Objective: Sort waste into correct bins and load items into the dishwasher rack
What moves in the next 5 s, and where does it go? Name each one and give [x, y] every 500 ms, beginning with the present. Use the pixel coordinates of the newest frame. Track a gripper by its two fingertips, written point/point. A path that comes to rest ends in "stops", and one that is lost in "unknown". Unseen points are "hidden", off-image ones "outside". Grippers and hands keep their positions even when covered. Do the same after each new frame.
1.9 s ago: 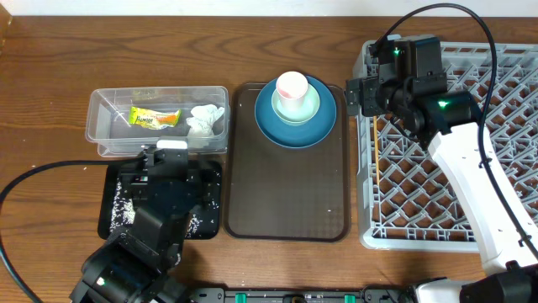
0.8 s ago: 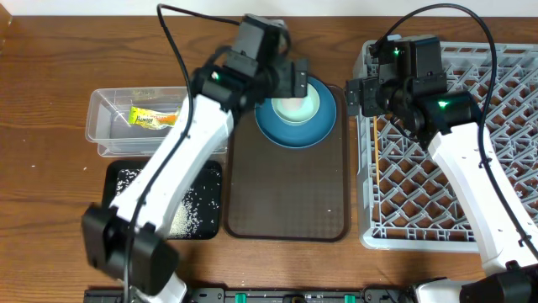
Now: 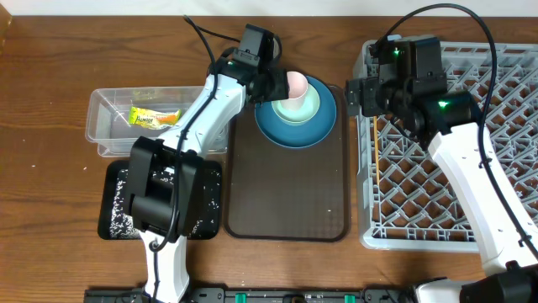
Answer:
pink cup: [293, 90] [293, 90] [293, 90] [293, 92] [293, 93] [293, 92] [293, 91] [294, 93] [311, 106] [322, 112] [325, 111]
robot's left gripper: [271, 89]/[287, 87] [272, 87]/[281, 86] [273, 86]/[281, 85] [271, 88]/[280, 87] [277, 89]/[279, 89] [273, 83]/[274, 83] [268, 83]/[269, 83] [274, 92]/[275, 92] [291, 98]/[292, 98] [313, 107]/[313, 107] [310, 105]/[311, 105]
robot's right gripper: [346, 91]/[388, 85] [346, 91]/[388, 85] [346, 91]/[389, 85] [346, 91]/[388, 85] [346, 91]/[389, 85] [346, 91]/[388, 85] [346, 91]/[389, 85] [333, 109]/[366, 103] [348, 136]/[352, 107] [334, 149]/[327, 117] [332, 143]/[328, 117]

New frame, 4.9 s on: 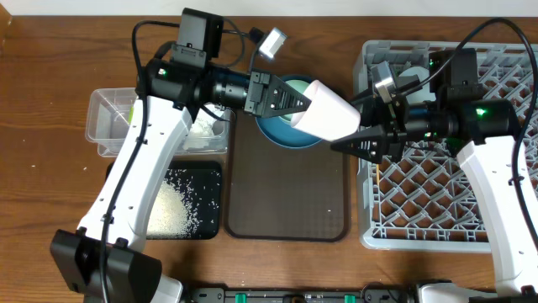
pink cup: [325, 112] [324, 109] [324, 106] [322, 104] [336, 105] [367, 118] [395, 132] [397, 136] [395, 143] [393, 145] [391, 146]
robot's left gripper: [311, 105]/[311, 105] [310, 104]/[310, 104] [310, 105]/[310, 105] [290, 91]/[293, 92] [250, 77]/[262, 74] stops
robot's right gripper: [332, 143]/[328, 119] [332, 135]/[327, 108] [332, 131]/[328, 107] [329, 127]/[328, 105] [336, 123]/[349, 113] [372, 131]/[396, 130] [391, 145]/[416, 146] [392, 150]/[417, 151] [391, 155]/[415, 157] [388, 155]/[419, 157] [379, 150]/[416, 153]

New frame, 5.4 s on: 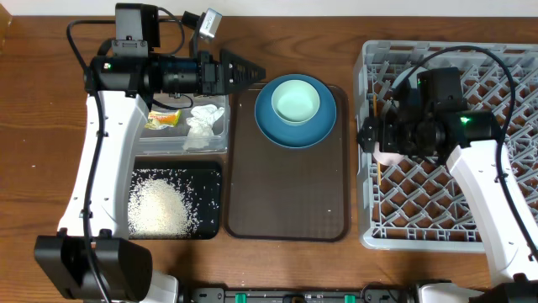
mint green bowl: [295, 102] [295, 102] [295, 102] [295, 102] [295, 102] [295, 102] [296, 103] [300, 108] [311, 118] [324, 133] [325, 135]
robot's left gripper: [249, 77]/[264, 73] [249, 77]/[264, 73] [248, 77]/[264, 73] [269, 83]/[292, 83] [272, 95]/[292, 94] [265, 107]/[282, 105] [270, 110]/[276, 109] [271, 109]/[272, 109] [283, 117]/[284, 117] [295, 127]/[297, 127] [295, 127]/[297, 127]
robot's right gripper: [357, 136]/[396, 140] [341, 113]/[357, 114] [336, 111]/[365, 113] [342, 111]/[373, 114] [342, 114]/[374, 117] [342, 114]/[374, 117] [342, 114]/[375, 117] [342, 116]/[375, 118] [349, 118]/[369, 118] [351, 119]/[356, 119] [347, 120]/[356, 119]

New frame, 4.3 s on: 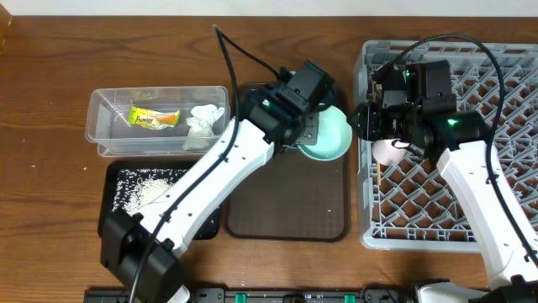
mint green bowl: [324, 133] [325, 134] [325, 134] [340, 122] [366, 103] [392, 84] hidden hidden hidden hidden hidden
robot's left gripper: [294, 126]/[295, 126] [295, 127]/[297, 127] [296, 127]/[297, 127] [299, 125]/[301, 125] [288, 117]/[311, 118] [245, 100]/[288, 102] stops
robot's right gripper: [349, 119]/[360, 118] [349, 119]/[358, 119] [340, 123]/[350, 122] [346, 127]/[347, 127] [350, 123]/[350, 123] [421, 83]/[421, 83] [536, 74]/[536, 74] outside outside outside outside

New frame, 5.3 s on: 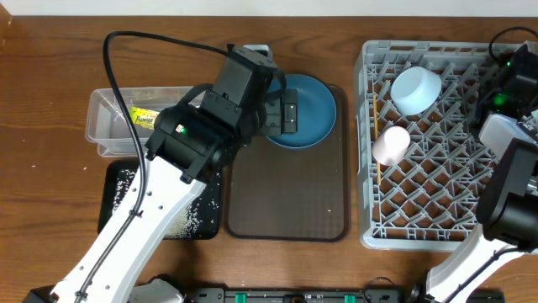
dark blue plate: [295, 111] [295, 111] [295, 111] [295, 111] [295, 111] [295, 111] [295, 111] [295, 111] [289, 116] [281, 131] [287, 135]
robot's right gripper: outside [530, 82]/outside [501, 74]/[521, 61] [470, 63]/[499, 57] [341, 81]/[358, 78] [302, 110]/[321, 106] [318, 120]/[336, 120] [320, 132]/[336, 135] [313, 140]/[322, 142] [316, 147]/[319, 149] [316, 149]/[316, 149]

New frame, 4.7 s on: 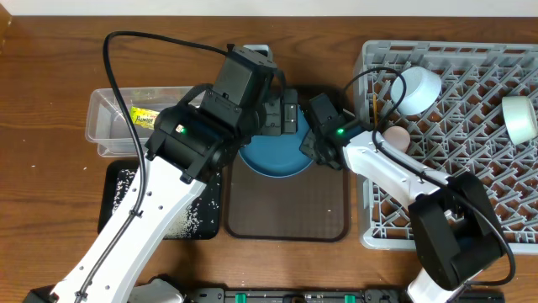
dark blue plate: [278, 139] [292, 132] [306, 125] [398, 130] [435, 152] [452, 149] [469, 146] [486, 143] [482, 124] [479, 117] hidden
robot's right gripper: [316, 148]/[318, 149] [315, 148]/[315, 148] [358, 134]/[358, 134] [450, 154]/[450, 154] [479, 185]/[479, 185] [493, 230]/[493, 230] [497, 230]/[497, 230] [490, 196]/[490, 196] [507, 175]/[507, 175] [524, 129]/[524, 129] outside

